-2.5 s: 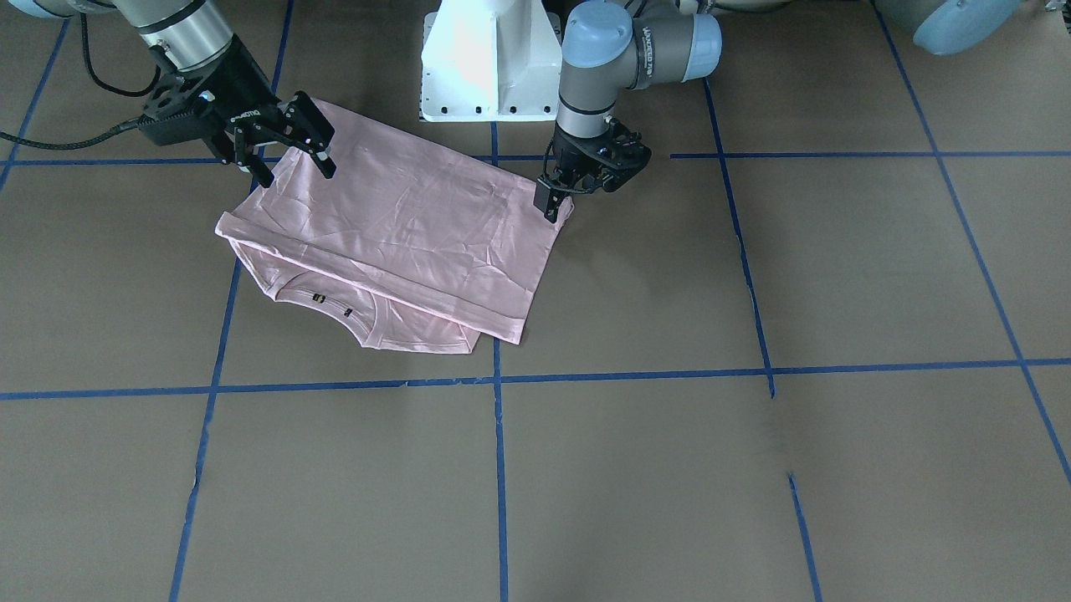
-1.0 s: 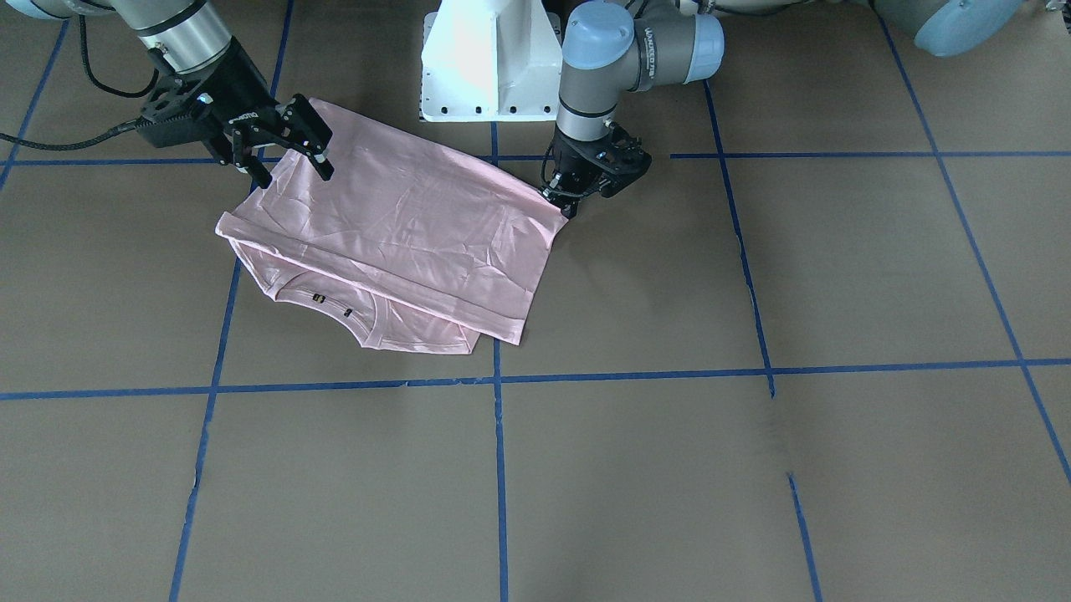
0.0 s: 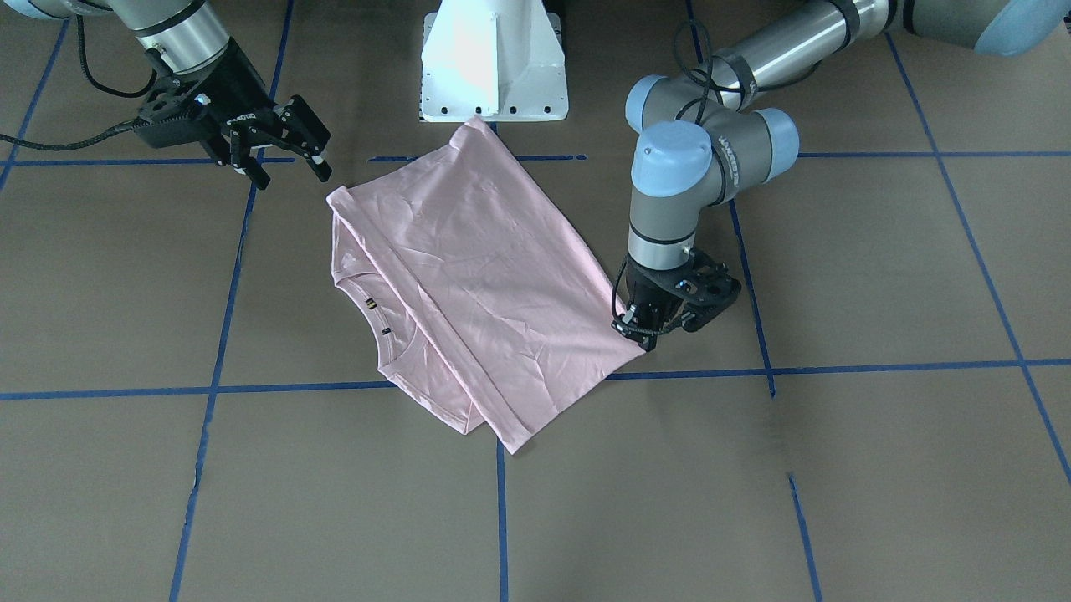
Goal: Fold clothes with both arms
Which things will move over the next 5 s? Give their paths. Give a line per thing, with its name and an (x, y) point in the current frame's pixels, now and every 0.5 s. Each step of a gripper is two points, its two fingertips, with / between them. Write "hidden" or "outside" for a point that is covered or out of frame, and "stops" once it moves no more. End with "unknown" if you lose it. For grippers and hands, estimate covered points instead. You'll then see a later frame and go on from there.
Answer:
pink T-shirt: (475, 286) (497, 320) (520, 355) stops
robot's left gripper: (647, 348)/(646, 348) (653, 446)/(653, 446) (625, 497)/(623, 497) (628, 488)/(591, 502) (647, 402)/(598, 421) (637, 300)/(597, 325) (624, 213)/(589, 242) (632, 200)/(599, 229) (633, 194)/(601, 223) (631, 193)/(601, 220) (616, 208)/(614, 210)
robot's right gripper: (326, 178)/(269, 187) (328, 178)/(270, 187) (322, 182)/(265, 190) (320, 183)/(262, 191) (325, 194)/(268, 200) (353, 202)/(298, 206) stops

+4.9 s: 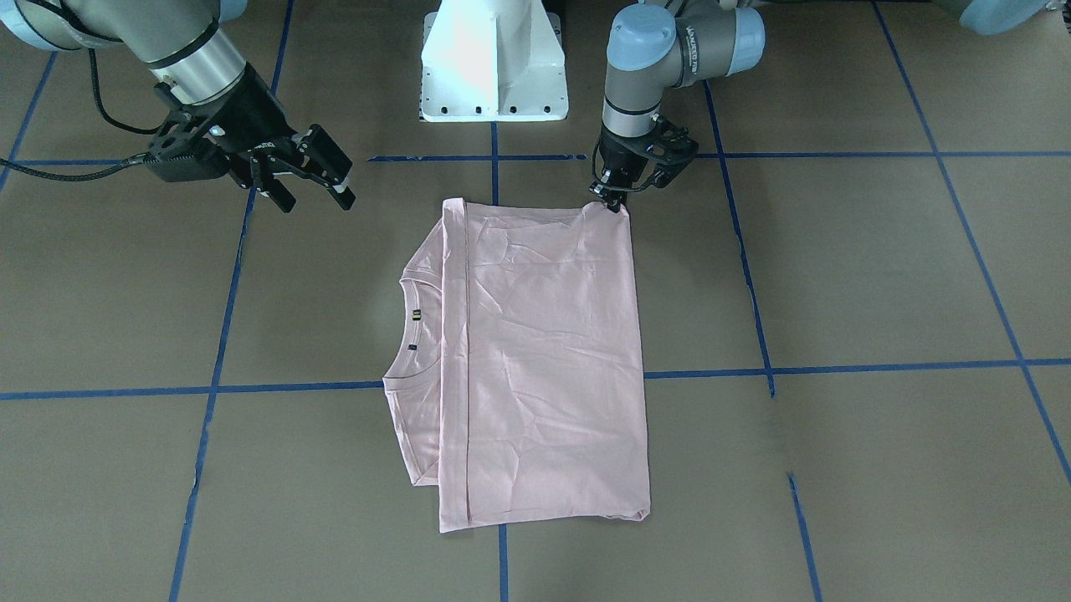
robot's left gripper: (621, 205)/(611, 214) (613, 199)/(613, 199) (611, 191)/(611, 192) stops
robot's right gripper: (349, 206)/(294, 209) (347, 206)/(293, 208) (375, 211)/(322, 204) (430, 211)/(380, 195) (465, 207)/(417, 190) (475, 219)/(427, 201) (464, 225)/(418, 205) (464, 225)/(418, 205) (474, 222)/(427, 203) (472, 222)/(426, 204) (466, 221)/(435, 208)

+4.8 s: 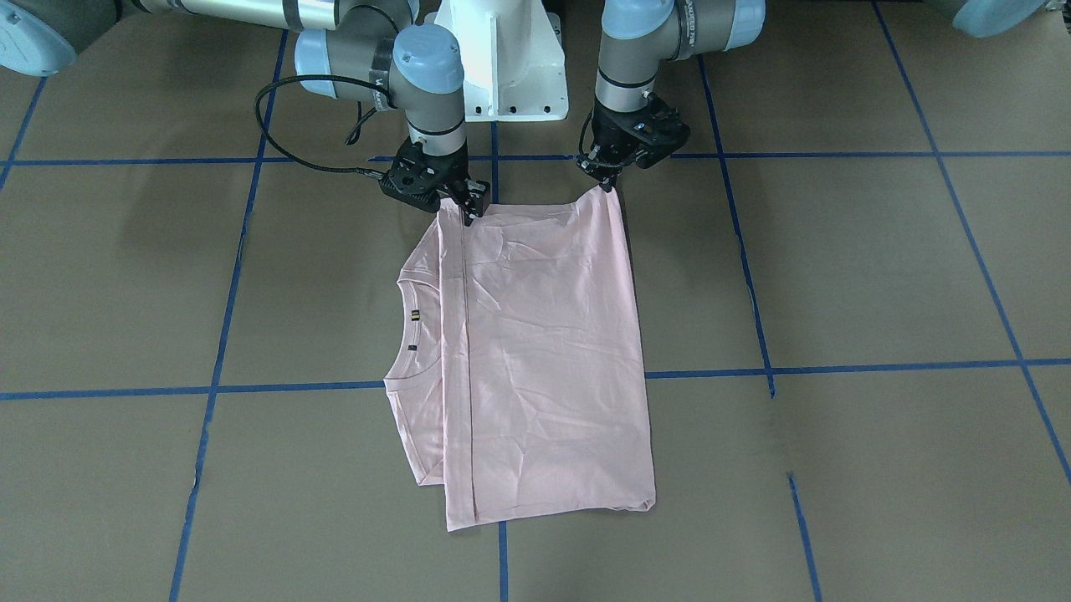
pink T-shirt: (525, 358) (522, 352) (521, 347) (519, 331) (516, 305) (514, 282) (514, 301) (516, 320) (518, 340) (511, 359) (509, 365)
robot's left gripper: (607, 190)/(606, 191) (608, 191)/(607, 191) (607, 190)/(606, 191) (601, 179)/(601, 180) (588, 127)/(588, 127) (591, 129)/(590, 129) (589, 186)/(588, 187) (602, 233)/(602, 233) (613, 326)/(613, 327) (685, 415)/(664, 430) (706, 411)/(661, 437)
robot's right gripper: (471, 222)/(428, 205) (458, 218)/(443, 212) (455, 209)/(452, 207) (461, 196)/(457, 194) (461, 149)/(457, 148) (455, 156)/(452, 156) (458, 198)/(454, 198) (461, 252)/(457, 251) (461, 331)/(457, 329) (445, 441)/(426, 431) (424, 485)/(371, 456)

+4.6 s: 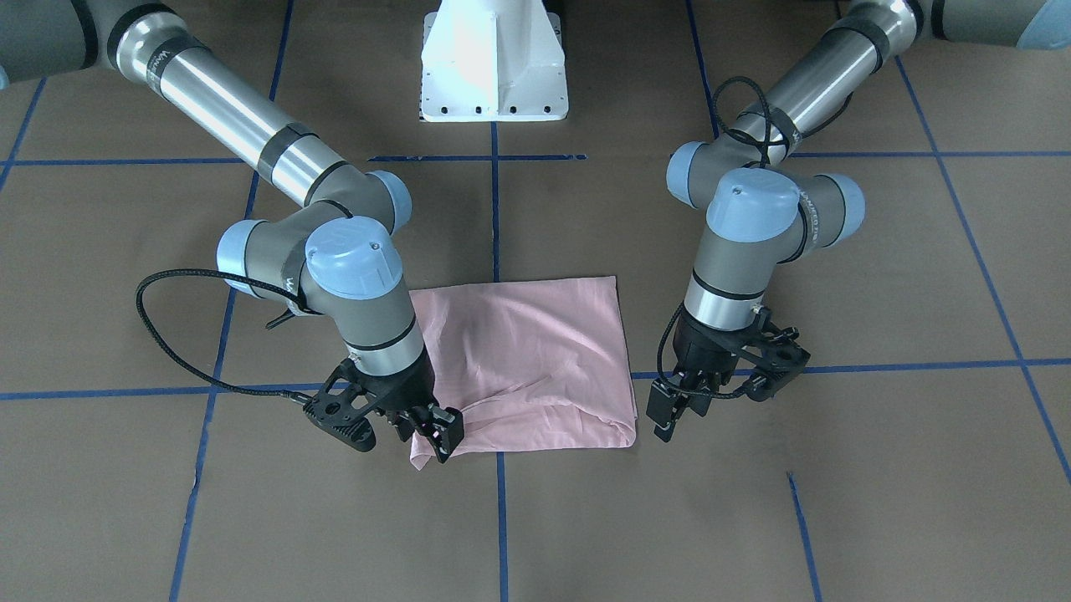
robot's left gripper: (696, 415)/(663, 437) (716, 410)/(669, 435) (859, 385)/(802, 394) (1033, 357)/(961, 356) outside outside outside outside outside outside outside
robot's right gripper: (444, 457)/(412, 440) (405, 494)/(349, 465) (209, 498)/(136, 485) (18, 453)/outside outside outside outside outside stops

